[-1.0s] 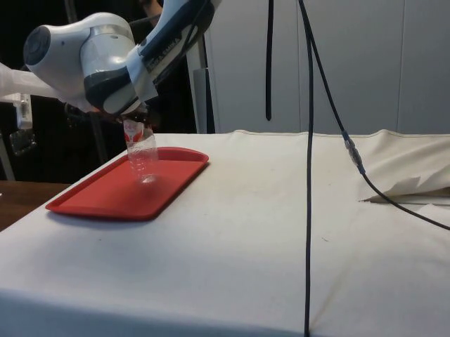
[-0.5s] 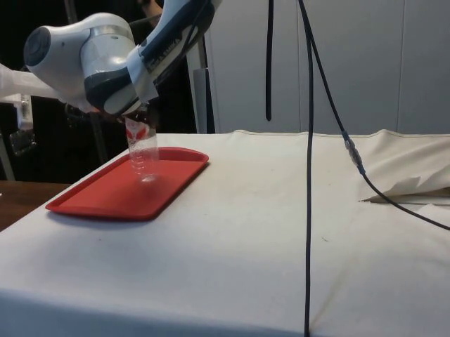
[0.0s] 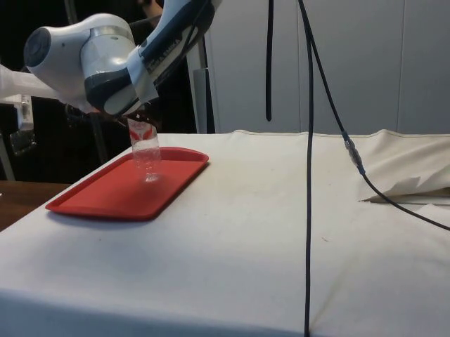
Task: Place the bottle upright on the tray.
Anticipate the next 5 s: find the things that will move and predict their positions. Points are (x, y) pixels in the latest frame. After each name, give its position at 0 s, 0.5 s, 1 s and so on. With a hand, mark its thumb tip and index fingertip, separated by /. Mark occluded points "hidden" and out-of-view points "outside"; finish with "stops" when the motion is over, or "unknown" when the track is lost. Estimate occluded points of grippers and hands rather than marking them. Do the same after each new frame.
black five-fingered robot hand: (157, 126)/(153, 116) (157, 126)/(155, 117) (155, 126)/(154, 116) (151, 125)/(152, 115) (148, 123)/(150, 113) (143, 112)/(146, 103) (140, 99)/(144, 91) (138, 92)/(142, 83) (136, 86)/(141, 77) (134, 81)/(141, 71) (134, 78)/(141, 68)
human hand with wristwatch: (144, 6)/(139, 2) (131, 30)/(129, 39) (171, 99)/(175, 104) stops

